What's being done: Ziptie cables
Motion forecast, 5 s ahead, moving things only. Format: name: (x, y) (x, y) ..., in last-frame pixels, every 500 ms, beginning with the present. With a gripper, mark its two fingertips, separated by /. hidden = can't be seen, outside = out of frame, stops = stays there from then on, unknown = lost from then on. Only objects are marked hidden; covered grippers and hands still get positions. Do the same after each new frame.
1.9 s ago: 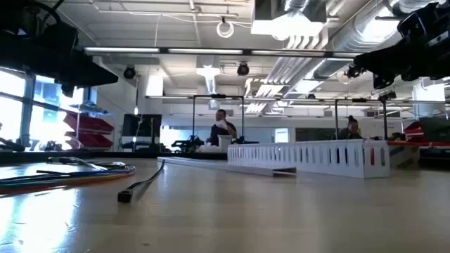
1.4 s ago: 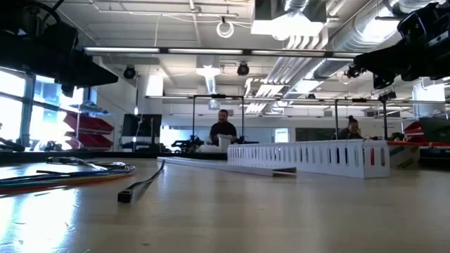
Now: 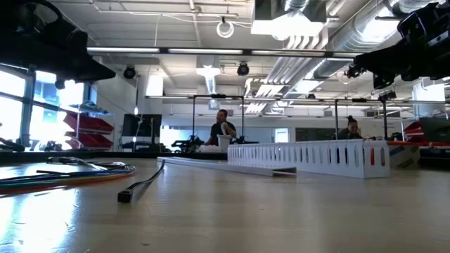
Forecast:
multicolored cable bundle: (69, 176) (69, 176) (69, 176) (69, 176) (69, 176) (71, 175) (95, 171) (115, 159) (112, 139) (37, 56) (120, 144)
robot's left gripper: (114, 74)/(114, 74) (116, 87)/(117, 86) (108, 130)/(113, 131) (65, 138)/(61, 141) (51, 158)/(41, 161) (55, 157)/(55, 157) (92, 109)/(92, 109) (124, 69)/(124, 69) outside outside outside

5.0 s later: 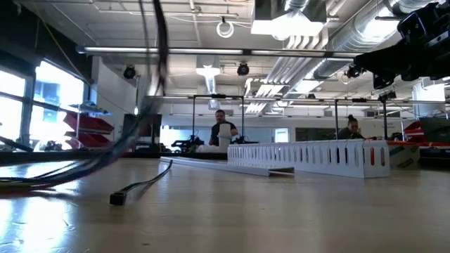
multicolored cable bundle: (120, 144) (184, 187) (216, 195) (233, 199) (229, 198) (229, 198) (229, 198) (229, 198) (226, 195) (210, 188) (191, 179)
black zip tie: (145, 183) (141, 187) (141, 186) (141, 186) (141, 186) (141, 186) (141, 186) (141, 186) (159, 183) (167, 183) (171, 184)
robot's left gripper: outside (249, 64)/(249, 64) (296, 106)/(296, 106) (316, 52)/(312, 61) (172, 38)/(172, 38) (112, 64)/(96, 48) (111, 146)/(69, 146) (103, 197)/(73, 213) (106, 189)/(105, 190) (155, 75)/(155, 75) (95, 110)/(95, 110)

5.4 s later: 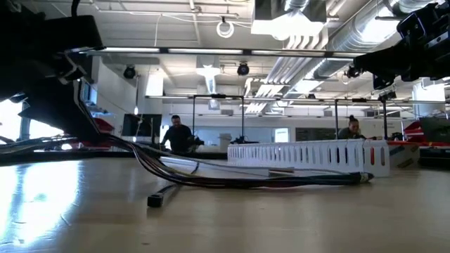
multicolored cable bundle: (176, 172) (180, 175) (185, 177) (186, 179) (186, 179) (186, 179) (186, 179) (186, 179) (186, 179) (186, 171) (186, 160)
black zip tie: (174, 185) (176, 185) (178, 185) (179, 186) (179, 186) (179, 186) (177, 185) (175, 185) (179, 188) (181, 169) (204, 118)
robot's left gripper: (101, 139)/(101, 139) (105, 118)/(102, 124) (115, 68)/(114, 69) (59, 106)/(62, 114) (103, 74)/(107, 76) (108, 70)/(112, 71) (112, 70)/(117, 71) (114, 71)/(119, 72) (119, 69)/(123, 69) (124, 65)/(129, 64) (136, 57)/(140, 53)
robot's right gripper: (354, 62)/(354, 62) (354, 62)/(354, 62) (353, 63)/(353, 63) outside outside outside (209, 65)/(195, 68) (173, 195)/(148, 181) (154, 205)/(153, 204) (125, 145)/(125, 145) (198, 64)/(198, 64)

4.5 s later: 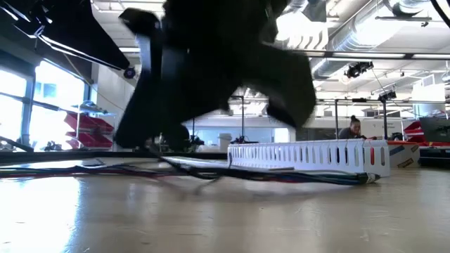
multicolored cable bundle: (186, 171) (186, 160) (186, 163) (186, 166) (186, 169) (186, 172) (186, 173) stops
black zip tie: (181, 169) (204, 118) (206, 115) (209, 113) (210, 112) (208, 115) (207, 116) (207, 116) (206, 119) (196, 129) (172, 146)
robot's left gripper: (124, 65)/(129, 64) (136, 57)/(140, 53) (183, 60)/(185, 52) (209, 79)/(209, 71) (230, 79)/(233, 76) (229, 83)/(229, 83) (225, 92)/(225, 92) (225, 91)/(225, 91) (229, 77)/(229, 77) (204, 92)/(204, 92) (184, 110)/(184, 110)
robot's right gripper: (125, 145)/(125, 145) (198, 64)/(198, 64) (230, 59)/(230, 59) (218, 44)/(218, 44) (215, 46)/(215, 46) (226, 59)/(225, 63) outside outside (188, 45)/(188, 45) (189, 13)/(189, 13) (193, 128)/(199, 130)

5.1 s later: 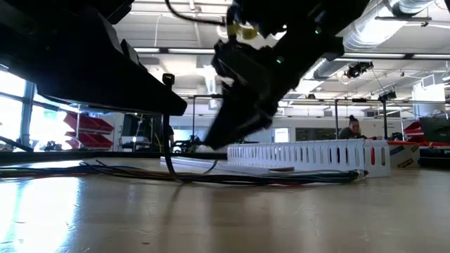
black zip tie: (167, 149) (168, 145) (169, 144) (169, 145) (172, 144) (172, 144) (177, 140) (193, 143) stops
robot's right gripper: (205, 144)/(212, 147) (229, 171)/(234, 167) (212, 165)/(217, 164) (212, 157)/(218, 165) (207, 162)/(212, 165) (195, 147)/(204, 149) (191, 168)/(199, 172) (185, 173)/(189, 173) (196, 143)/(204, 140) (206, 168)/(214, 169) (209, 173)/(213, 173)

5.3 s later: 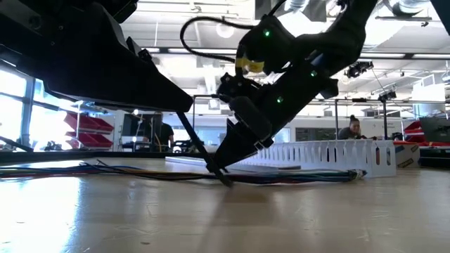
multicolored cable bundle: (186, 176) (178, 170) (179, 174) stops
black zip tie: (199, 145) (206, 159) (214, 161) (213, 157) (208, 151) (205, 149) (203, 148) (204, 140) (206, 132) (205, 127) (201, 126)
white slotted wire duct: (311, 157) (311, 157) (311, 157) (311, 157) (311, 157) (314, 157) (317, 157) stops
robot's left gripper: (191, 107)/(191, 107) (194, 105)/(194, 105) (212, 99)/(212, 99) (216, 98)/(216, 98) (214, 102)/(214, 102) (212, 106)/(212, 106) (209, 110)/(209, 110) (209, 109)/(209, 109) (223, 81)/(223, 81) stops
robot's right gripper: (208, 170)/(209, 170) (191, 80)/(191, 80) (210, 95)/(210, 95) (186, 46)/(186, 46) (223, 103)/(233, 110) (246, 174)/(256, 174) (247, 174)/(256, 176) (249, 167)/(252, 170) (241, 170)/(243, 172) (228, 174)/(238, 178) (232, 175)/(237, 180)

